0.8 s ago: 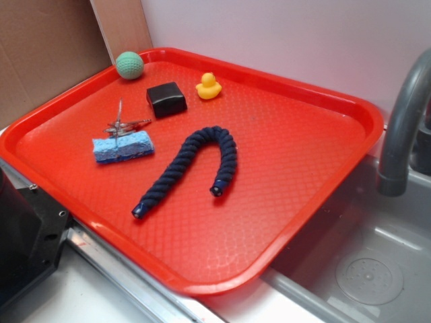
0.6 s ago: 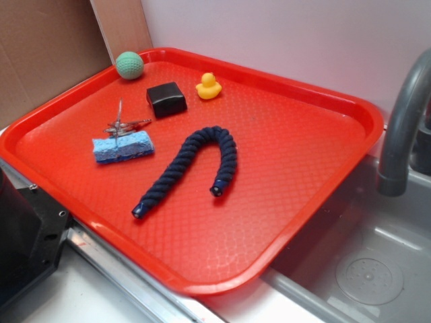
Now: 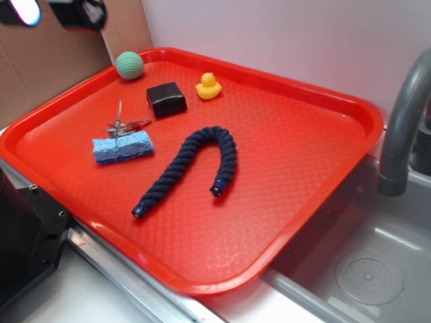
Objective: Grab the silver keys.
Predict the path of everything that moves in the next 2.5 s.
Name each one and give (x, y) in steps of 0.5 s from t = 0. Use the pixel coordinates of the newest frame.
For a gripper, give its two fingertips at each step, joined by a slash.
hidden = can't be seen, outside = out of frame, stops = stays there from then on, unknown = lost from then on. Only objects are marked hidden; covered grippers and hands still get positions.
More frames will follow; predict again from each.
silver keys on a wire ring: (123, 126) (123, 126) (123, 126) (124, 126) (110, 114) (76, 22)
blue sponge: (123, 147) (123, 147) (123, 147) (123, 147) (117, 156) (116, 158)
robot's right gripper: (35, 17)/(88, 19) (81, 86)/(134, 85) (103, 116)/(150, 117) (128, 129)/(151, 131) (100, 80)/(110, 81) outside

